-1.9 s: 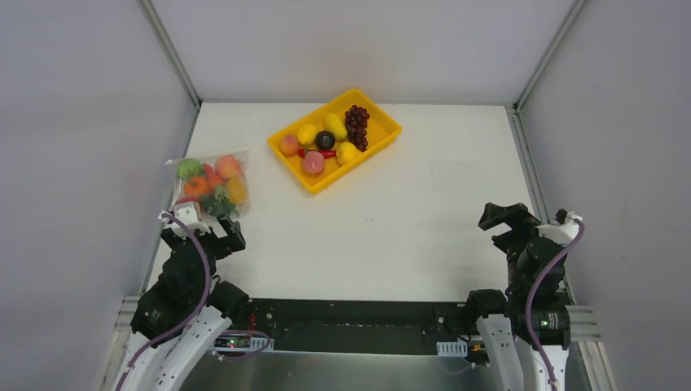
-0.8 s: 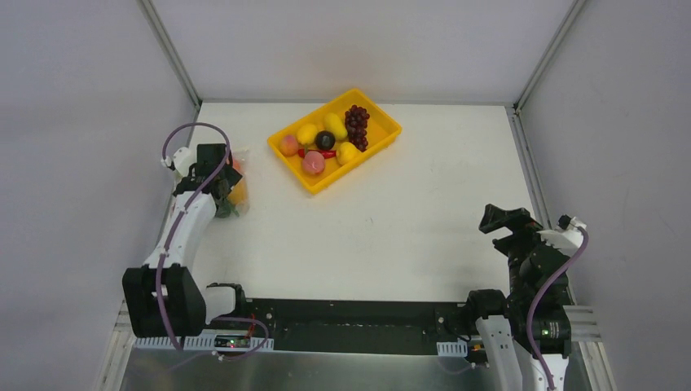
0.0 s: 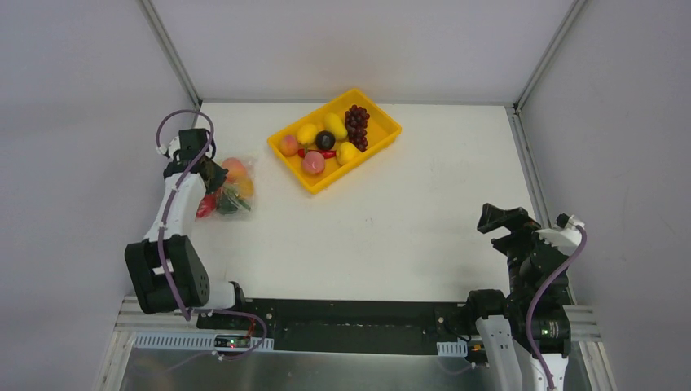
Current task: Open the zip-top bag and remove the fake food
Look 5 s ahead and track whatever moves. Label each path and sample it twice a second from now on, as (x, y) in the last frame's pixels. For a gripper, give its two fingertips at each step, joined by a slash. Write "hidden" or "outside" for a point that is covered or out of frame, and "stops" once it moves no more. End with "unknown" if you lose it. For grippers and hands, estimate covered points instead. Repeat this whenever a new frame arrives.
clear zip-top bag: (222, 187) (282, 176) (315, 200) (347, 224) (377, 245) (380, 247) (376, 243) (370, 237) (368, 236) (368, 228) (374, 223)
round green fake fruit: hidden (263, 150) (313, 182) (364, 213) (409, 242) (408, 251) (390, 258) (367, 262) (359, 262) (359, 253) (367, 246)
orange-pink fake peach: (233, 170) (298, 160) (325, 197) (351, 234) (375, 268) (371, 270) (360, 252) (347, 226) (344, 225) (344, 218) (349, 212)
orange fake carrot: hidden (282, 173) (313, 198) (345, 224) (374, 247) (377, 250) (373, 243) (367, 233) (364, 232) (363, 224) (369, 217)
robot's left gripper: (220, 183)/(220, 183) (275, 174)/(275, 174) (360, 220)/(360, 220) (361, 190)/(372, 208) (303, 215)/(327, 218) (330, 246)/(348, 243) (370, 196)/(385, 196) (347, 189)/(367, 191) (321, 263)/(338, 260) (342, 260)/(349, 257) (355, 245)/(355, 245)
robot's right gripper: (487, 203)/(513, 221) (486, 203)/(511, 221) (484, 203)/(510, 220) (463, 201)/(489, 215) (422, 199)/(443, 210) (393, 216)/(409, 224) (385, 248)/(394, 254) (375, 255)/(386, 264) (368, 254)/(378, 262) (365, 244)/(376, 252) (371, 255)/(379, 263)

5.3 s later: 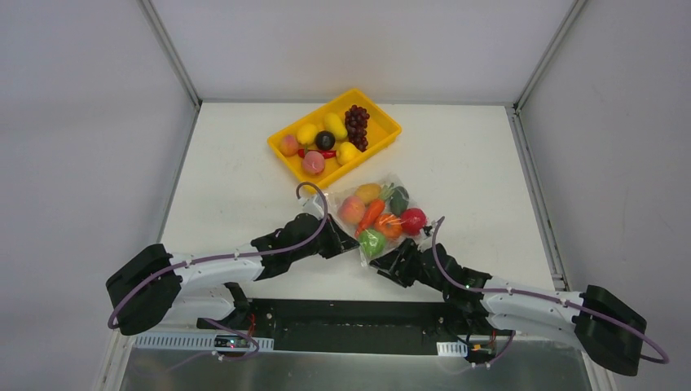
orange-pink fake peach: (352, 210) (350, 213) (350, 212) (350, 212) (350, 212) (350, 212) (347, 213) (345, 214) stops
robot's left gripper: (358, 242)/(358, 242) (355, 246)/(355, 246) (354, 247)/(354, 247) (346, 255)/(353, 251) (358, 267)/(365, 263) (366, 264)/(367, 263) (362, 254)/(362, 254) (333, 235)/(333, 235) (305, 223)/(305, 223) (308, 215)/(310, 214) (277, 215)/(296, 208)
robot's right gripper: (371, 262)/(378, 269) (367, 259)/(371, 263) (367, 264)/(368, 266) (370, 256)/(370, 256) (372, 257)/(372, 257) (371, 258)/(371, 258) (377, 254)/(377, 254) (379, 257)/(379, 257) (386, 260)/(386, 260) (387, 257)/(392, 263) (365, 236)/(393, 241)

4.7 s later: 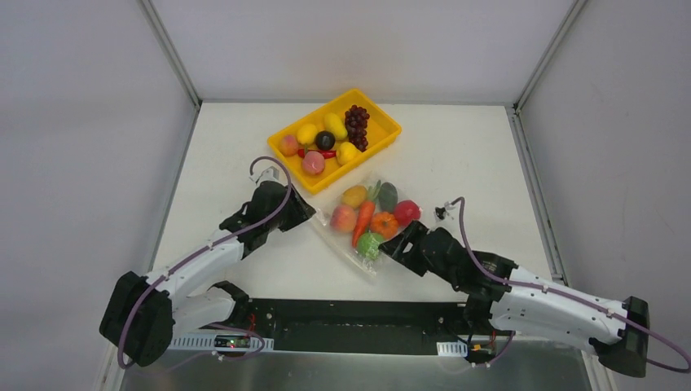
clear zip-top bag: (366, 224) (365, 224) (366, 224) (367, 224) (367, 224) (367, 224) (367, 224) (368, 224) (370, 223) (373, 222) (381, 221)
round green fake fruit: (370, 245) (369, 245) hidden hidden hidden hidden hidden (362, 247) (361, 247) (359, 247) (341, 240)
robot's left gripper: (301, 215)/(312, 210) (250, 217)/(279, 209) (220, 231)/(252, 223) (222, 231)/(254, 224) (280, 235)/(301, 233) (315, 237)/(327, 235) (333, 242)/(345, 239) (340, 244)/(355, 239) (344, 249)/(361, 242) (348, 245)/(360, 240) (328, 245)/(341, 245)
robot's right gripper: (380, 246)/(395, 256) (354, 243)/(386, 238) (336, 255)/(354, 241) (347, 238)/(350, 236) (345, 226)/(345, 226) (350, 221)/(350, 221) (346, 222)/(346, 222) (347, 217)/(347, 217) (344, 222)/(344, 222) (352, 222)/(352, 222) (370, 219)/(370, 219)

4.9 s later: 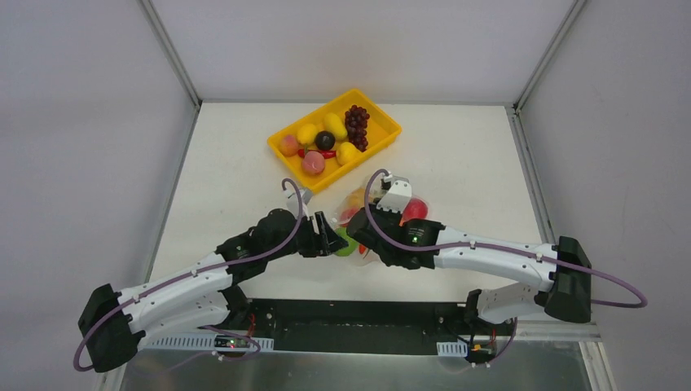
round green fake fruit: (344, 242) (311, 222) (322, 184) (330, 153) (328, 156) stops
orange-pink fake peach: (352, 218) (366, 222) (370, 227) (372, 230) (366, 227) (361, 224) (356, 221) (351, 216) (349, 212) stops
orange fake carrot: (366, 230) (383, 231) (386, 234) (387, 235) (382, 234) (378, 234) (369, 233) (364, 232) (362, 230) (361, 226) hidden
robot's left gripper: (333, 243)/(345, 242) (296, 224)/(313, 226) (301, 171)/(319, 171) (319, 152)/(335, 152) (309, 158)/(334, 155) (306, 201)/(329, 196) (327, 235)/(346, 234) (338, 230)/(356, 225) (332, 226)/(353, 220) (333, 226)/(354, 220) (338, 216)/(358, 212)
robot's right gripper: (368, 219)/(368, 219) (391, 223)/(391, 223) (402, 226)/(402, 226) (394, 229)/(394, 229) (388, 227)/(388, 227) (379, 225)/(379, 225) (366, 222)/(366, 222) (356, 223)/(356, 223) (353, 226)/(353, 226) (357, 229)/(357, 229) (346, 233)/(346, 233)

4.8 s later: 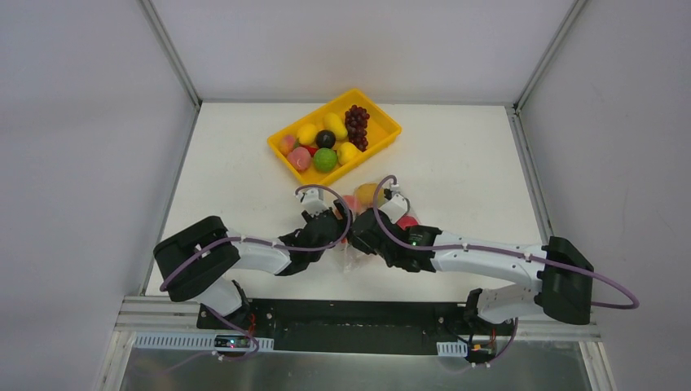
clear zip-top bag: (379, 224) (382, 224) (384, 224) (388, 224) (392, 224) stops
orange-pink fake peach: (349, 206) (354, 207) (358, 208) (357, 221) (345, 218) (346, 174) (361, 142) (376, 130) stops
robot's left gripper: (337, 218)/(357, 213) (342, 211)/(360, 210) (345, 212)/(361, 213) (344, 226)/(362, 230) (334, 227)/(351, 234) (327, 176)/(344, 175) (357, 137)/(373, 132) (357, 124)/(379, 115) (343, 147)/(365, 140) (345, 203)/(365, 201) (361, 228)/(371, 232)
robot's right gripper: (346, 233)/(346, 233) (347, 233)/(347, 233) (358, 229)/(358, 229) (378, 225)/(378, 225) (388, 230)/(388, 230) stops

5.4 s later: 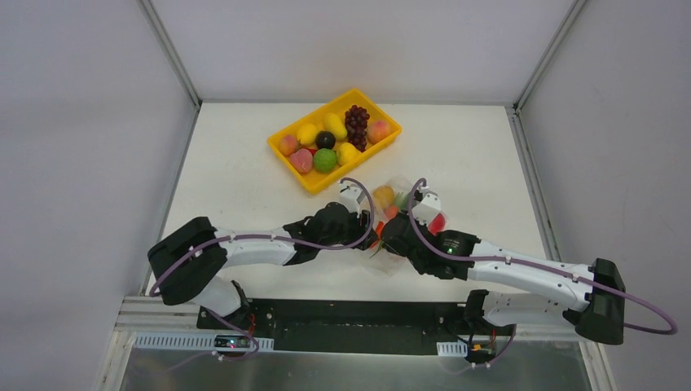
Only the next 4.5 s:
orange fake carrot: (385, 223) (388, 221) (385, 220) (379, 227) (356, 238) (339, 216) (335, 179) (331, 143) (341, 131) (346, 135)
robot's left gripper: (366, 231)/(376, 235) (370, 234)/(379, 237) (369, 234)/(373, 235) (360, 240)/(364, 241) (332, 253)/(336, 255) (290, 225)/(295, 227) (289, 154)/(294, 156) (311, 126)/(318, 128) (304, 126)/(331, 133) (312, 177)/(337, 179)
robot's right gripper: (385, 232)/(385, 232) (379, 232)/(379, 232) (380, 235)/(380, 235) (387, 235)/(387, 235) (398, 233)/(398, 233) (406, 235)/(406, 235) (401, 233)/(401, 233) (393, 236)/(393, 236) stops

